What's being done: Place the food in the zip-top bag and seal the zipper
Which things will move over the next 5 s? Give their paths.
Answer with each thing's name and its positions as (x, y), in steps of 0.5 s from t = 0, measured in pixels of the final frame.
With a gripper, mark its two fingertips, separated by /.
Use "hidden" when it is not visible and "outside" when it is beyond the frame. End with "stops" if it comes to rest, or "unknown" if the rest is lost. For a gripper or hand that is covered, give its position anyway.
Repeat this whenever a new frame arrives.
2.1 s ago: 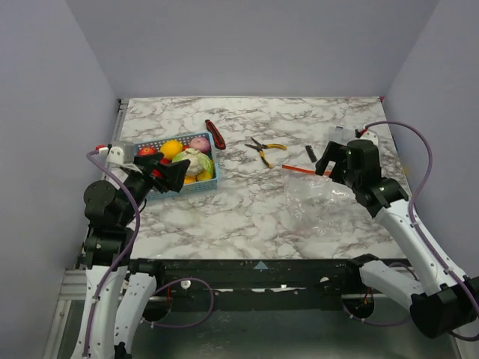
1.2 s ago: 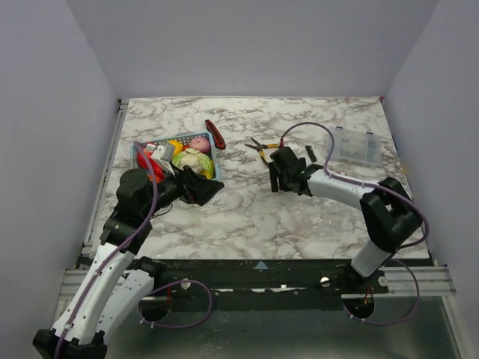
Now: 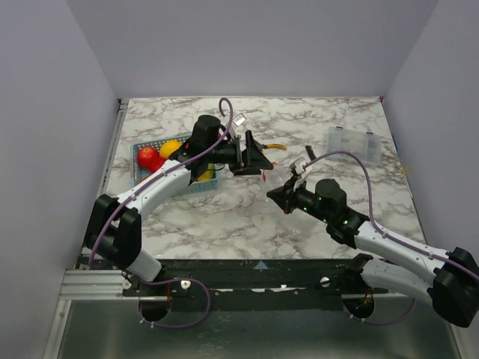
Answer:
clear zip-top bag with orange zipper: (292, 199) (293, 206) (292, 209) (287, 198) (276, 173) (277, 163) (275, 168) (277, 179) (281, 191) stops
robot's left gripper: (261, 171)/(272, 166) (269, 172)/(272, 171) (266, 171)/(268, 171) (257, 174)/(273, 173) (263, 173)/(263, 174) (266, 167)/(266, 167) (260, 165)/(260, 165) (258, 171)/(259, 171) (262, 174)/(262, 174) (263, 175)/(263, 175) (262, 176)/(266, 178)
robot's right gripper: (267, 193)/(267, 193) (268, 196)/(268, 196) (268, 200)/(268, 200) (267, 195)/(267, 195) (270, 190)/(287, 187) (272, 158)/(292, 166) (276, 207)/(293, 209) (279, 174)/(300, 181) (282, 150)/(299, 158) (280, 148)/(294, 155) (285, 157)/(285, 157)

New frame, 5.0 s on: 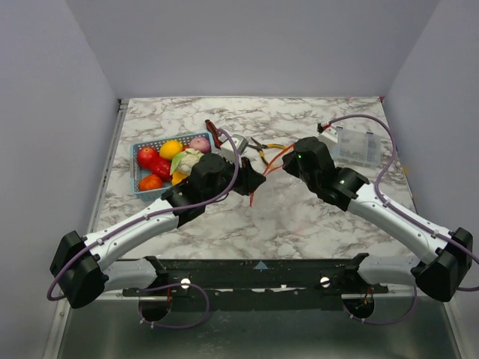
clear zip-top bag with orange zipper: (281, 191) (281, 188) (281, 187) (279, 190) (280, 190) (285, 191) (294, 195) (301, 197) (301, 197) (296, 199) (297, 199)
robot's left gripper: (262, 176)/(266, 178) (258, 163)/(275, 168) (269, 167)/(279, 169) (268, 166)/(268, 166) (272, 165)/(272, 165) (256, 161)/(257, 161) (268, 177)/(277, 177) (272, 191)/(286, 193) (277, 190)/(290, 189) (283, 188)/(284, 188) (280, 185)/(281, 185)
robot's right gripper: (285, 157)/(285, 157) (280, 157)/(280, 157) (276, 160)/(276, 160) (278, 165)/(278, 165) (276, 173)/(280, 174) (296, 168)/(296, 168) (300, 175)/(300, 175) (294, 180)/(294, 180) (292, 180)/(292, 180) (290, 186)/(296, 186) (293, 194)/(293, 194)

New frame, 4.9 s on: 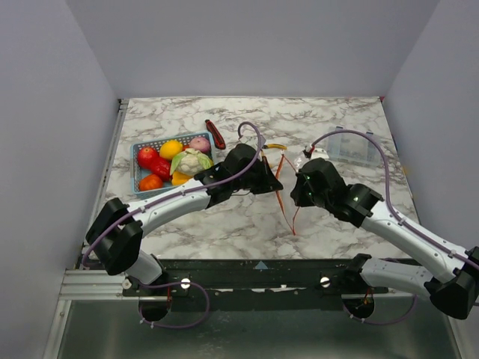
clear zip-top bag with orange zipper: (295, 200) (305, 197) (308, 194) (308, 185) (321, 187) (298, 191) (289, 192) (290, 191) (291, 190) (291, 189) (289, 179)
small orange pumpkin: (150, 183) (150, 183) (150, 183) (150, 183) (150, 183) (150, 183) (150, 183) (150, 183) (149, 181) (146, 176) (178, 157)
robot's left gripper: (281, 186)/(282, 186) (258, 180)/(275, 182) (207, 173)/(230, 173) (193, 188)/(214, 179) (167, 162)/(191, 151) (166, 162)/(189, 151) (151, 173)/(168, 160) (137, 182)/(158, 174) (142, 188)/(159, 184) (136, 179)/(155, 174) (196, 150)/(212, 145)
robot's right gripper: (292, 194)/(293, 194) (298, 192)/(298, 192) (301, 189)/(302, 189) (302, 178)/(302, 178) (321, 182)/(321, 182) (287, 191)/(287, 191) (271, 191)/(271, 191) (271, 191)/(271, 191) (272, 190)/(272, 190) (273, 188)/(273, 188) (268, 179)/(268, 179)

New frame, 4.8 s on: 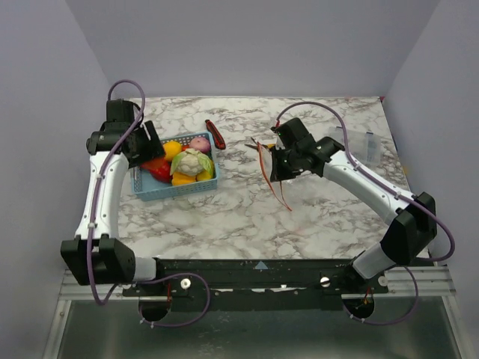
clear zip-top bag with orange zipper: (289, 179) (288, 179) (287, 178) (285, 174) (285, 175) (285, 182) (286, 190) (283, 189) (281, 186) (286, 190) (293, 193)
small orange pumpkin: (152, 159) (219, 154) (257, 153) (254, 160) (253, 164) (258, 166) (263, 167) (262, 174) (259, 177) (258, 177) (255, 183)
robot's left gripper: (144, 162)/(163, 154) (244, 155)/(254, 151) (252, 162)/(260, 155) (252, 160)/(266, 152) (243, 170)/(259, 162) (238, 187)/(257, 186) (253, 175)/(268, 172) (248, 185)/(265, 182) (245, 186)/(265, 187) (245, 186)/(264, 190) (240, 189)/(258, 189)
robot's right gripper: (271, 180)/(271, 180) (265, 180)/(266, 180) (264, 172)/(264, 172) (269, 169)/(269, 169) (267, 164)/(267, 164) (267, 191)/(267, 191) (265, 188)/(265, 188) (265, 185)/(265, 185) (267, 180)/(267, 180) (268, 184)/(269, 184) (281, 189)/(281, 189)

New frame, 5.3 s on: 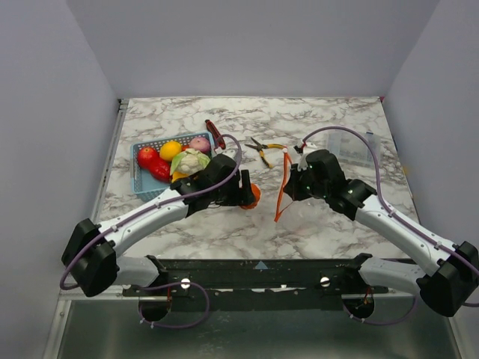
clear zip-top bag with orange zipper: (299, 191) (296, 196) (295, 199) (293, 195) (294, 195) (295, 190) (292, 184) (291, 183) (295, 181) (305, 191) (310, 197)
small orange pumpkin: (249, 196) (250, 203) (254, 206) stops
robot's left gripper: (237, 199)/(254, 200) (237, 200)/(254, 201) (249, 186)/(262, 187) (268, 198)/(275, 198) (273, 199)/(279, 199) (274, 195)/(274, 195) (269, 179)/(269, 179) (272, 183)/(272, 183) (271, 187)/(271, 187) (267, 193)/(286, 192) (242, 196)/(265, 200)
robot's right gripper: (284, 189)/(285, 189) (280, 195)/(280, 195) (278, 197)/(278, 197) (277, 192)/(277, 192) (277, 192)/(277, 192) (282, 187)/(282, 187) (302, 184)/(307, 184) (299, 172)/(306, 173) (322, 168)/(322, 168) (315, 182)/(315, 182) (311, 185)/(311, 185)

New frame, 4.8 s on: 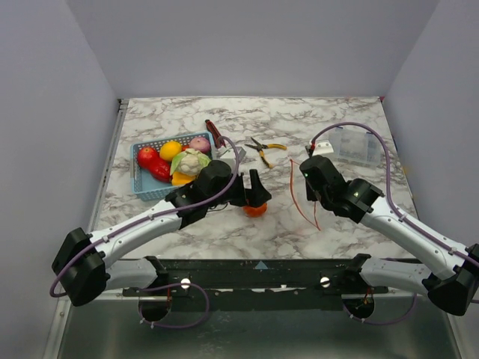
clear zip-top bag with orange zipper: (311, 197) (310, 197) (308, 197) (305, 197) (301, 198) (295, 198) (287, 194) (281, 194) (278, 188) (280, 173) (294, 191)
small orange pumpkin: (255, 206) (255, 206) (256, 206) (263, 194) (270, 191) (274, 189) (271, 189) (283, 204) (276, 198) (268, 188) (294, 206)
robot's left gripper: (249, 192)/(271, 196) (241, 199)/(265, 203) (246, 203)/(262, 205) (252, 193)/(268, 196) (271, 188)/(282, 188) (264, 190)/(275, 188) (255, 186)/(274, 183) (245, 183)/(263, 183) (261, 190)/(262, 190) (267, 173)/(267, 173) (276, 184)/(277, 184)
robot's right gripper: (312, 185)/(312, 185) (309, 185)/(309, 185) (307, 186)/(307, 186) (301, 186)/(301, 186) (294, 186)/(294, 186) (290, 183)/(290, 183) (283, 180)/(283, 180) (282, 179)/(282, 179) (285, 177)/(285, 177) (305, 174)/(305, 174) (299, 174)/(299, 174)

